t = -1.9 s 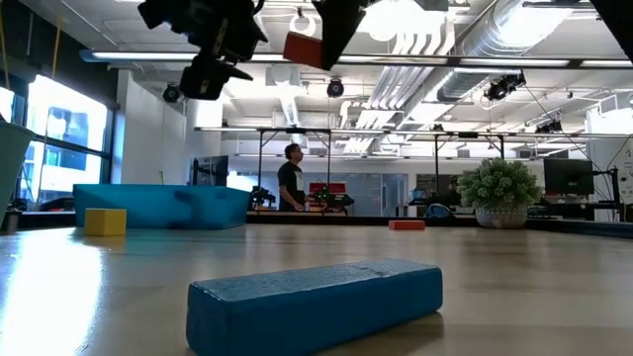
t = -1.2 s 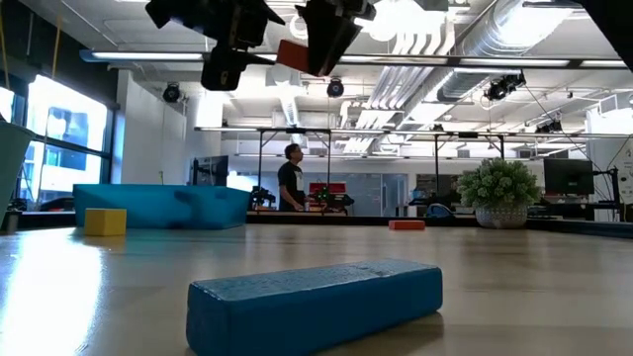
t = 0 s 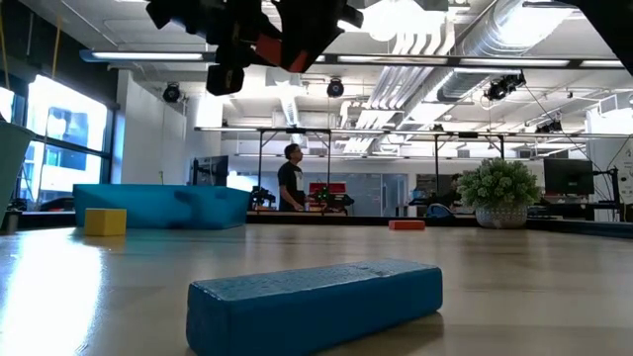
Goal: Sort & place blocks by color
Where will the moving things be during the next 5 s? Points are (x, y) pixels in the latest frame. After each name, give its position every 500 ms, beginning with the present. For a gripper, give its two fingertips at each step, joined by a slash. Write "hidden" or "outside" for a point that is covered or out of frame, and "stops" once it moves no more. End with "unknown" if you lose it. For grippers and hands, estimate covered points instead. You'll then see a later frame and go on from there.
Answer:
red rectangular block: (281, 53) (260, 82) (158, 53) hidden hidden hidden hidden hidden hidden hidden hidden
robot's left gripper: (276, 62)/(280, 45) (260, 87)/(264, 73) (159, 64)/(157, 49) (52, 27)/(37, 4) outside outside outside outside outside stops
robot's right gripper: (286, 67)/(296, 69) (275, 63)/(297, 71) (269, 49)/(291, 70) (256, 42)/(282, 66) (255, 40)/(283, 64) (254, 19)/(279, 52) outside/(279, 22) outside outside/(287, 33) (419, 258)/(322, 237) (408, 327)/(355, 297)

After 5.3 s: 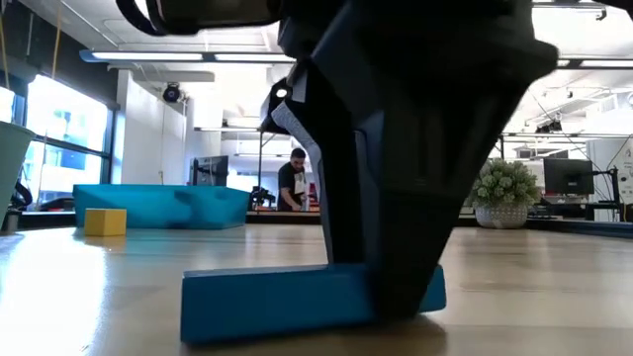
long blue block: (313, 303) (261, 240) (220, 153) (207, 129) (203, 124) (216, 117) (239, 107) (244, 105) (245, 106) (245, 108) (237, 118)
robot's left gripper: outside outside outside (160, 13)/outside (185, 60)/(189, 34) (192, 83)/(201, 61) (198, 103)/(212, 83) (220, 117)/(235, 98) (234, 115)/(244, 102) (242, 106)/(244, 103) (231, 120)/(233, 117)
robot's right gripper: (397, 321)/(374, 310) (322, 260)/(320, 258) (242, 163)/(254, 169) (213, 136)/(224, 141) (216, 136)/(219, 138) (237, 123)/(237, 122) (253, 113)/(253, 111) (252, 111)/(252, 109) (253, 112)/(254, 110) stops

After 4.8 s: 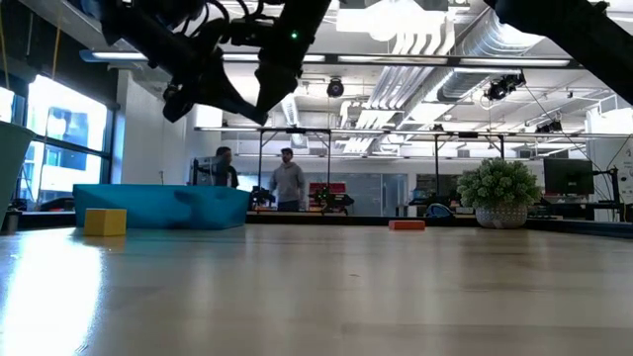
long blue block: (245, 110) (225, 131) (213, 150) (205, 170) hidden hidden hidden hidden hidden hidden hidden
robot's left gripper: (239, 110)/(241, 107) (219, 129)/(221, 127) (198, 143)/(200, 142) (192, 167)/(194, 166) (192, 174)/(196, 172) (189, 174)/(198, 171) (191, 173)/(201, 170) (194, 172)/(203, 168) (191, 172)/(202, 169) (195, 170)/(205, 167) (200, 167)/(210, 164)
robot's right gripper: (257, 115)/(259, 109) (241, 112)/(247, 111) (205, 75)/(206, 80) (202, 76)/(206, 80) (257, 125)/(259, 125) (320, 152)/(317, 153) (364, 169)/(362, 173) (398, 205)/(394, 208) (401, 214)/(397, 216) (409, 212)/(406, 215) (409, 186)/(408, 191)

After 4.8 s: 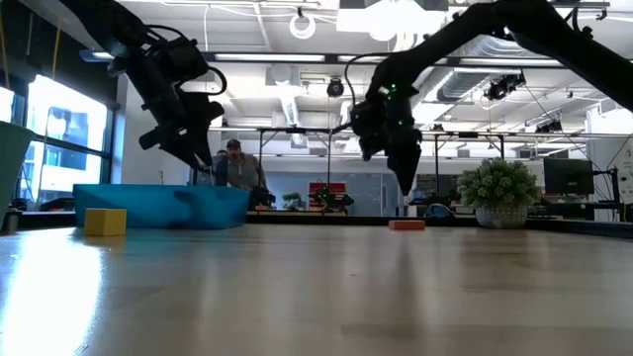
red rectangular block: (407, 224) (407, 224) (407, 224) (407, 224) (407, 224) (403, 220) (394, 210) (385, 200) (348, 163) (308, 123) (294, 112)
robot's left gripper: (199, 167)/(210, 164) (200, 167)/(210, 164) (200, 166)/(210, 163) (200, 166)/(211, 163) (200, 166)/(210, 163) (200, 166)/(210, 163) (200, 165)/(210, 163) (206, 165)/(217, 160) (227, 151)/(235, 139) (234, 140)/(241, 125) (263, 115)/(269, 97)
robot's right gripper: (407, 192)/(405, 196) (416, 182)/(415, 188) (438, 183)/(435, 185) (414, 195)/(408, 192) (409, 218)/(402, 214) (414, 225)/(407, 221) (414, 230)/(409, 227) (412, 220)/(410, 219) (350, 169)/(351, 168) (306, 124)/(308, 123) (302, 121)/(304, 120)

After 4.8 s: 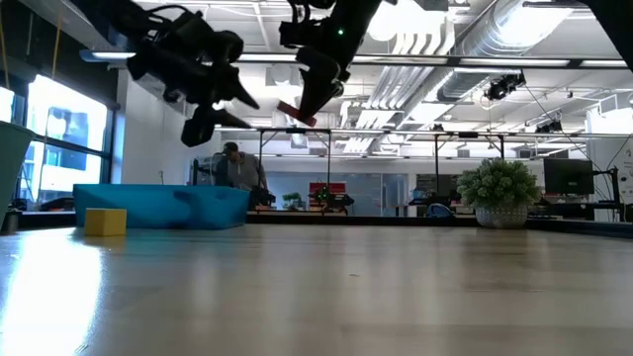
red rectangular block: (297, 114) (289, 109) (281, 104) (277, 102) (278, 104) (252, 111) (186, 96) (18, 63) hidden hidden hidden
robot's left gripper: (249, 127)/(256, 110) (269, 114)/(277, 96) (270, 113)/(279, 95) (271, 113)/(279, 96) (275, 105)/(277, 101) (254, 118)/(256, 114) (190, 99)/(192, 95) (22, 60)/(21, 53) outside outside outside
robot's right gripper: (301, 120)/(303, 120) (302, 122)/(304, 121) (287, 112)/(286, 109) (283, 109)/(282, 106) (284, 110)/(284, 106) (282, 108)/(283, 102) (278, 106)/(282, 103) (282, 110)/(286, 108) stops

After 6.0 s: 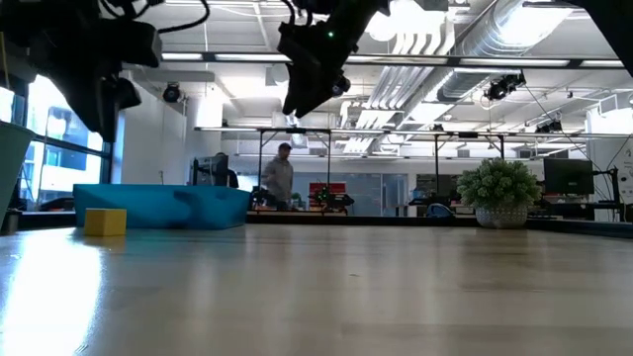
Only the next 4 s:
yellow cube: (105, 222) (105, 222) (105, 222) (105, 222) (106, 222) (140, 193) (201, 128) (225, 80) (244, 63)
robot's left gripper: (107, 141)/(95, 132) (134, 157)/(109, 152) (124, 191)/(92, 186) (117, 216)/(85, 214) (116, 220)/(102, 220) (137, 203)/(127, 201) (202, 131)/(199, 123) (226, 87)/(226, 74) (248, 64)/(248, 52)
robot's right gripper: (285, 114)/(295, 117) (283, 113)/(296, 117) (283, 113)/(296, 117) (283, 113)/(296, 117) (284, 113)/(296, 118) (276, 103)/(285, 111) (270, 96)/(277, 105) (249, 77)/(254, 79) (245, 65)/(254, 66)

